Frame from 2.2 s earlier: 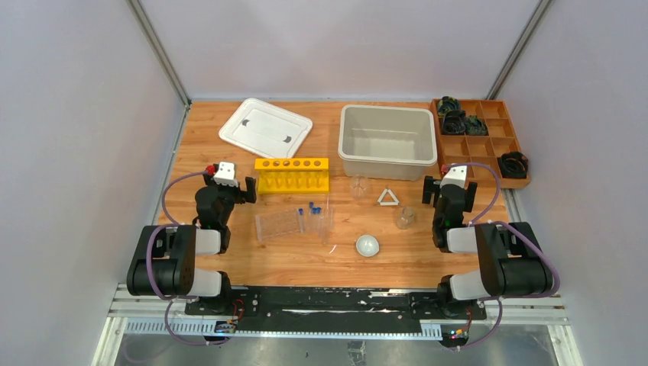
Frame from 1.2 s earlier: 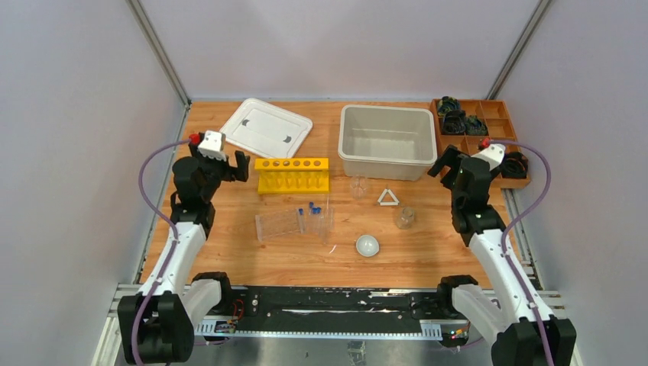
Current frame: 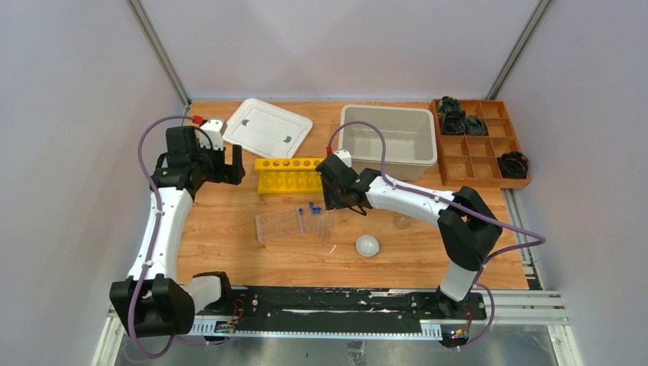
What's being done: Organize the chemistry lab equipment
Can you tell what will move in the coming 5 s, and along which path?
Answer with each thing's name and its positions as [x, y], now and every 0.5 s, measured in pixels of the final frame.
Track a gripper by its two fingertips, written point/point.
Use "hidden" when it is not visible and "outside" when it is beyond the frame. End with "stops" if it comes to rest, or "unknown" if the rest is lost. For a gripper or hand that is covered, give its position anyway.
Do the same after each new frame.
long clear glass test tube: [327, 213] [327, 213] [328, 214] [330, 214] [310, 197] [281, 176] [268, 176] [263, 175] [264, 175] [271, 170] [284, 159]
robot's left gripper: [215, 167]/[244, 171] [215, 166]/[244, 170] [215, 165]/[244, 170] [217, 159]/[246, 165] [239, 157]/[262, 167] [264, 174]/[278, 185] [272, 180]/[277, 183] [273, 180]/[276, 182] [271, 180]/[273, 184] [262, 174]/[278, 190] [233, 162]/[258, 168]
robot's right gripper: [330, 204]/[344, 201] [324, 201]/[335, 199] [325, 200]/[332, 199] [326, 200]/[331, 200] [311, 168]/[316, 168] [269, 142]/[274, 142] [260, 142]/[266, 141] [254, 153]/[276, 150] [255, 162]/[267, 159] [270, 159]/[275, 158] [289, 138]/[293, 135]

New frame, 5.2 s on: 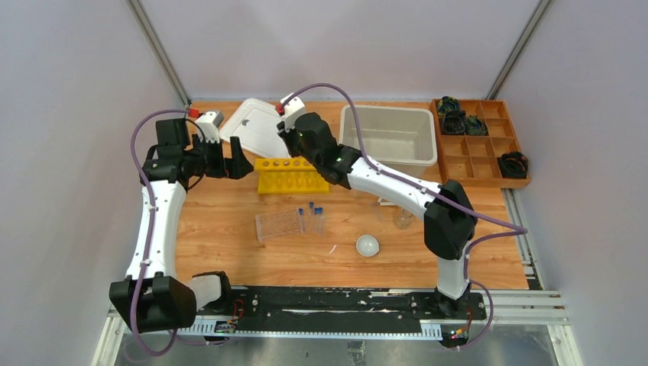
robot's right gripper: [284, 135]/[288, 132] [290, 145]/[294, 142] [292, 147]/[296, 145] [293, 153]/[297, 151] [294, 157]/[298, 155] [291, 163]/[304, 155] [309, 144]/[322, 139] [361, 203]/[373, 201] [368, 211]/[379, 210] [372, 212]/[378, 211] [372, 210]/[372, 210]

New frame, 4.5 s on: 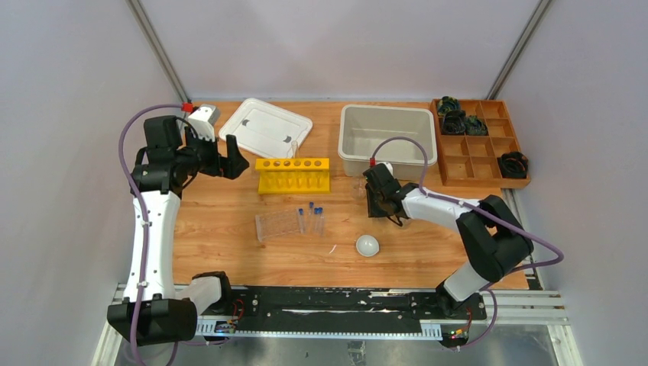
clear glass test tube: [367, 207] [364, 210] [341, 203] [298, 182] [259, 163] [254, 165] [252, 166] [253, 167] [253, 165] [276, 158] [275, 166]
robot's left gripper: [221, 156]/[248, 162] [222, 154]/[249, 162] [226, 157]/[252, 166] [241, 166]/[262, 177] [252, 170]/[263, 177] [258, 173]/[261, 175] [257, 172]/[259, 173] [255, 175]/[257, 177] [253, 174]/[258, 178] [237, 167]/[259, 175] [214, 170]/[239, 170]
robot's right gripper: [372, 212]/[378, 211] [371, 210]/[371, 210] [338, 197]/[338, 197] [280, 164]/[280, 164] [258, 160]/[258, 160] [252, 163]/[252, 163] [243, 153]/[257, 149] [247, 155]/[258, 151] [248, 157]/[250, 156] [274, 149]/[276, 148] [274, 160]/[276, 158]

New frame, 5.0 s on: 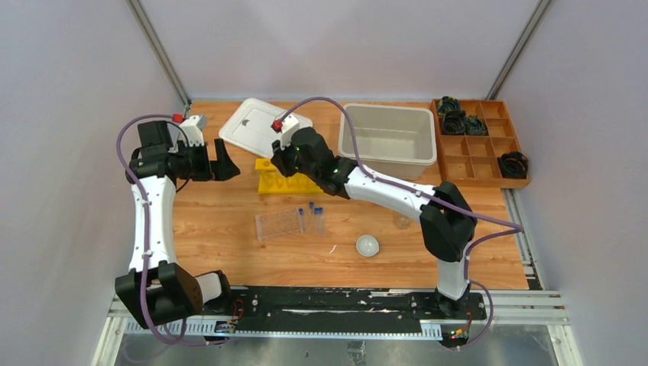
clear glass test tube: [328, 226] [328, 226] [328, 226] [328, 226] [328, 226] [328, 226] [328, 226] [328, 226] [328, 226] [328, 226] [324, 213]
robot's right gripper: [273, 160]/[275, 158] [268, 163]/[271, 161] [269, 165]/[271, 163] [269, 166]/[271, 165] [270, 170]/[272, 169] [271, 179]/[282, 172] [298, 184]/[304, 182] [323, 224]/[327, 223] [321, 228]/[328, 227] [325, 223]/[329, 222] [325, 211]/[327, 211]

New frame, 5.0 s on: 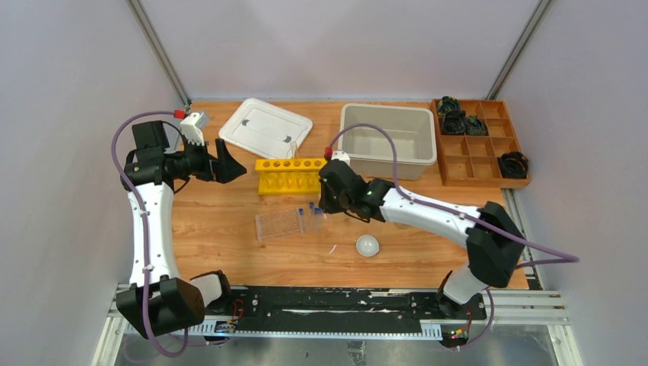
clear glass test tube: [324, 212] [272, 170] [255, 167] [251, 168] [251, 166] [251, 167] [250, 169] [292, 168] [307, 169] stops
robot's left gripper: [224, 164]/[246, 168] [244, 171]/[258, 179] [252, 174]/[258, 178] [255, 175]/[256, 176] [253, 174]/[254, 176] [253, 175]/[255, 177] [253, 178]/[255, 179] [236, 168]/[257, 179] [231, 152]/[253, 159] [232, 162]/[254, 169] [231, 161]/[254, 169]
robot's right gripper: [321, 205]/[324, 204] [266, 165]/[269, 164] [252, 164]/[254, 164] [247, 165]/[250, 165] [238, 148]/[252, 145] [243, 163]/[253, 160] [246, 161]/[247, 160] [292, 162]/[293, 161] [305, 162]/[306, 161] [303, 157]/[305, 156] [304, 163]/[305, 162]

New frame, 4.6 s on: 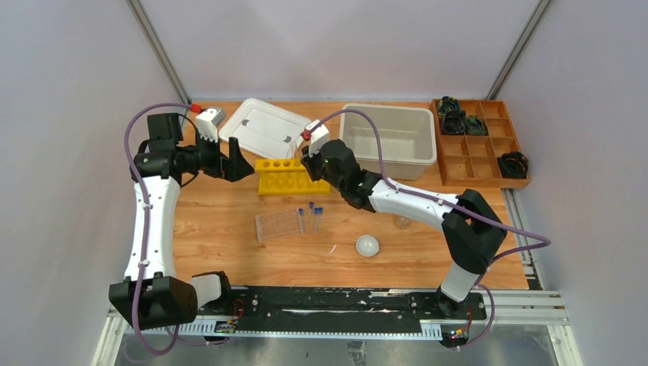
robot's right gripper: [304, 158]/[305, 158] [304, 163]/[305, 162] [305, 164]/[306, 164] [304, 164]/[305, 163] [304, 164]/[305, 163] [302, 162]/[304, 161] [301, 163]/[302, 162] [303, 167]/[304, 166] stops

